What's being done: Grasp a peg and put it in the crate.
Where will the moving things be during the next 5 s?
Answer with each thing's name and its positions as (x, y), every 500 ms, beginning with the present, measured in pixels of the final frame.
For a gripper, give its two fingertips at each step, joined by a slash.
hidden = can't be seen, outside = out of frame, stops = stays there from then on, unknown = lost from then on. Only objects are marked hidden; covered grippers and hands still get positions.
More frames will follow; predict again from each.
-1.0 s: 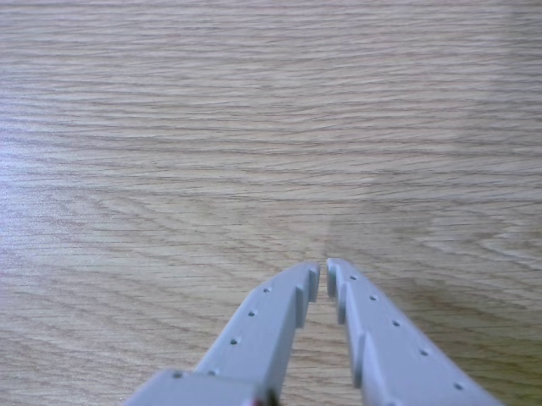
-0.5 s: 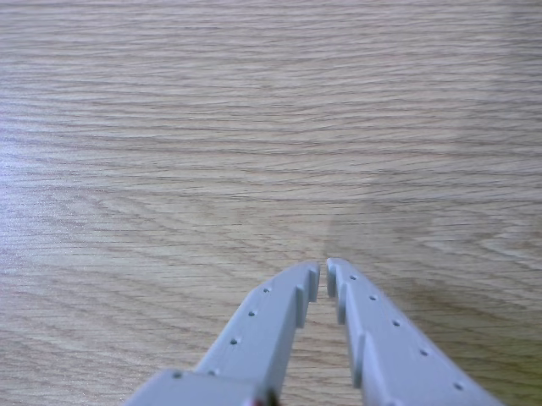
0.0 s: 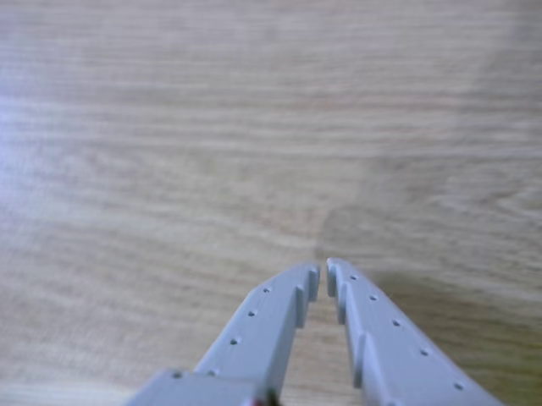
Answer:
blue clothes peg: hidden hidden (268, 184) (304, 216) (292, 261) (286, 281) (312, 280) stops
white robot gripper: (316, 266)/(331, 261) (316, 266)/(331, 261) (316, 266)/(331, 261) (274, 262)/(331, 261) (215, 258)/(331, 261) (246, 258)/(332, 261) (291, 260)/(333, 261) stops

